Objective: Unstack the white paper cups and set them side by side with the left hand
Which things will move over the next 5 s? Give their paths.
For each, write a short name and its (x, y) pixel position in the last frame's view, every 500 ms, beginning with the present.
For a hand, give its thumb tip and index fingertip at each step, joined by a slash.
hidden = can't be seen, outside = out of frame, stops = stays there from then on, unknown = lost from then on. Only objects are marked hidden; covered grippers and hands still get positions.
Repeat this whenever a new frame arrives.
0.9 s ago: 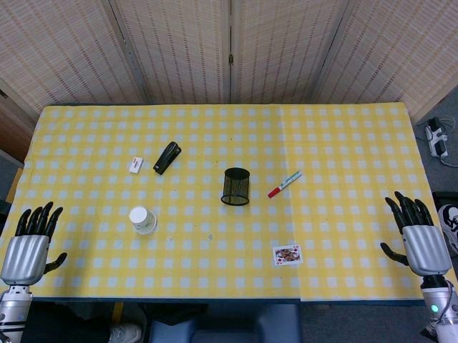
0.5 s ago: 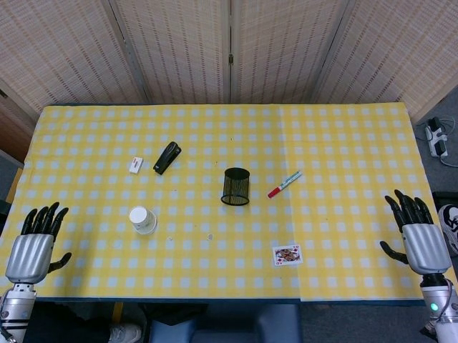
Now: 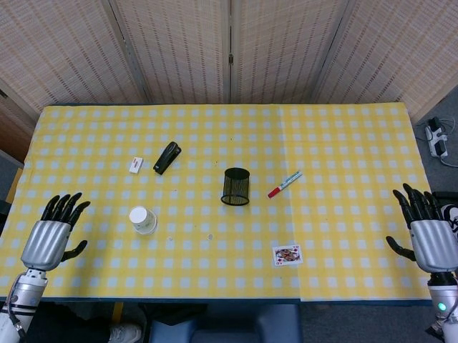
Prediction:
white paper cup: (145, 222) (145, 222) (145, 222) (145, 222) (145, 222) (145, 222) (146, 220) (146, 217) (147, 216) (159, 220) (169, 224)
left robot hand: (86, 242)/(89, 203) (119, 229)/(132, 201) (131, 227)/(145, 199) (135, 227)/(148, 202) (134, 226)/(147, 204) (135, 225)/(146, 205) (135, 224)/(146, 205) (134, 222)/(144, 202) (133, 219)/(142, 199) (136, 219)/(144, 198) (131, 217)/(139, 197)
right robot hand: (388, 238)/(394, 191) (396, 232)/(404, 184) stops

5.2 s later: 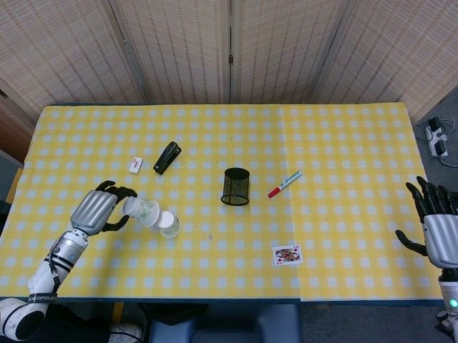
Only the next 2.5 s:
white paper cup: (142, 211) (128, 215) (134, 222) (141, 223) stops
left robot hand: (127, 217)/(136, 196) (115, 221)/(124, 200) (122, 227)/(131, 208) (130, 228)/(140, 210) (133, 228)/(144, 205) (133, 228)/(147, 199)

